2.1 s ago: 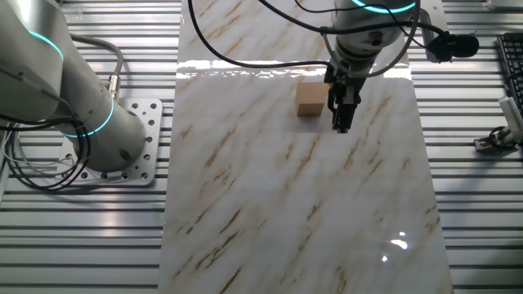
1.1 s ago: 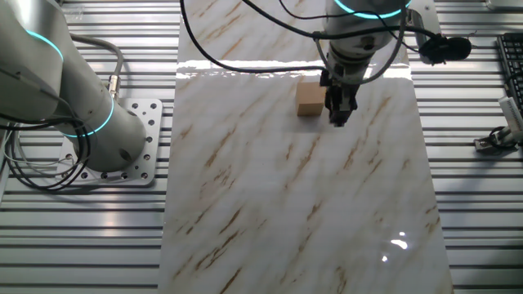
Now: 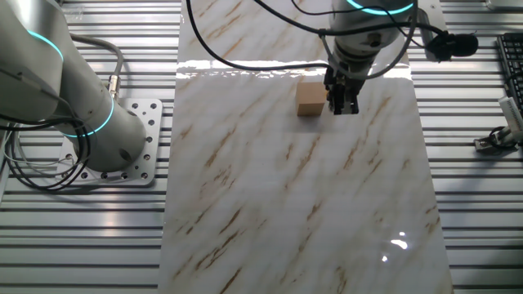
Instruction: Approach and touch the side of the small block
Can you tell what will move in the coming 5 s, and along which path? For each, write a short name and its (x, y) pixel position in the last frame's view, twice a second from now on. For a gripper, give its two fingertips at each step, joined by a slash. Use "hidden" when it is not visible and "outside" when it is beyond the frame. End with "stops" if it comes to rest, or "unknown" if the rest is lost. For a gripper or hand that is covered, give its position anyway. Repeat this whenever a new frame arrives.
gripper: (334, 108)/(334, 108) (334, 111)/(334, 111) (334, 115)/(334, 115) (333, 118)/(333, 118) (330, 121)/(330, 121) (326, 123)/(326, 123) (325, 116)/(325, 116) stops

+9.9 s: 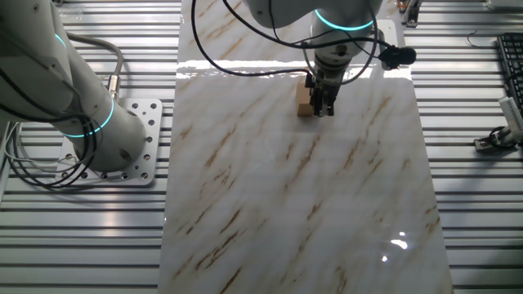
gripper: (318, 114)/(318, 114) (318, 114)/(318, 114) (318, 114)/(318, 114) (318, 114)/(318, 114) (318, 114)/(318, 114) (316, 116)/(316, 116) (319, 110)/(319, 110) (319, 110)/(319, 110) (320, 111)/(320, 111) (325, 114)/(325, 114) (340, 107)/(340, 107)

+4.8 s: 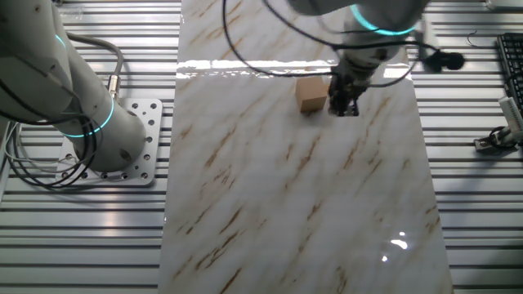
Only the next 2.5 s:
gripper: (335, 111)/(335, 111) (344, 105)/(344, 105) stops

